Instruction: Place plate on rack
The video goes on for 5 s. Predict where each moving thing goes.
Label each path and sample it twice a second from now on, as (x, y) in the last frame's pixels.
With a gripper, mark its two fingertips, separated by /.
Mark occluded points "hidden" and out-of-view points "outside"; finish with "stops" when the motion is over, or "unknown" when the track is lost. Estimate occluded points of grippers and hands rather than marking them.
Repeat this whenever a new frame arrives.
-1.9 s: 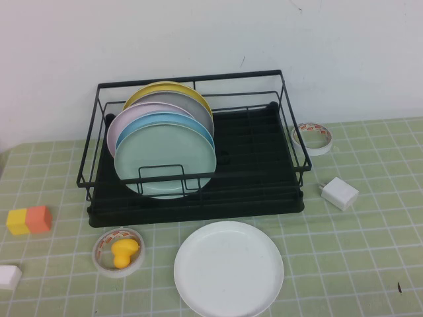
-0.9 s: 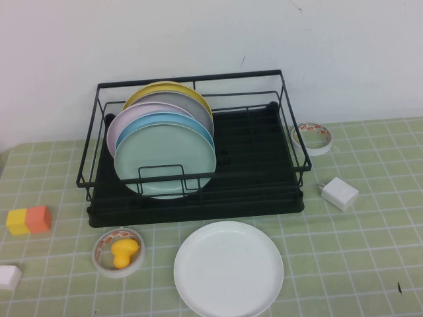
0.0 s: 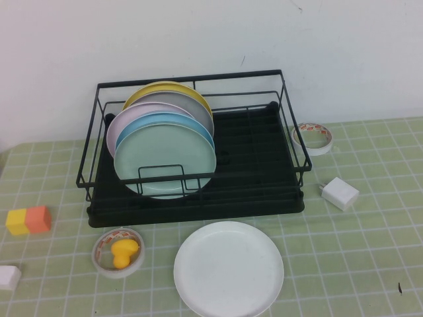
white plate: (229, 270) (229, 270) (229, 270) (229, 270) (220, 267) (199, 259) (178, 251) (160, 238) (151, 188) (159, 156) (174, 150)
robot's left gripper: outside outside (65, 287)/(65, 287) (86, 285)/(86, 285) (89, 281)/(89, 281) (96, 279)/(97, 279) (97, 278)/(129, 264) (128, 245)/(134, 246) (125, 177)/(130, 185) (149, 116)/(152, 123) (165, 126)/(167, 133)
robot's right gripper: outside outside (382, 267)/(382, 267) (285, 276)/(296, 272) (264, 278)/(279, 273) (267, 276)/(267, 275) (241, 217)/(242, 217) (202, 198)/(205, 192) (265, 105)/(267, 88) (343, 137)/(343, 137) (346, 151)/(346, 151)

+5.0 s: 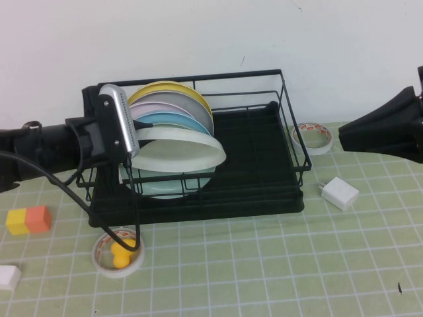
white plate: (174, 150) (170, 159) (166, 169) (164, 172) stops
robot's left gripper: (165, 126)/(167, 133) (156, 133)/(157, 139) (151, 111)/(162, 136) (2, 33)/(2, 33) outside (12, 256)/(12, 256) (25, 269)/(25, 269) outside outside outside outside
robot's right gripper: (346, 151)/(346, 151) (347, 156)/(347, 156) (351, 160)/(351, 160) outside outside outside stops

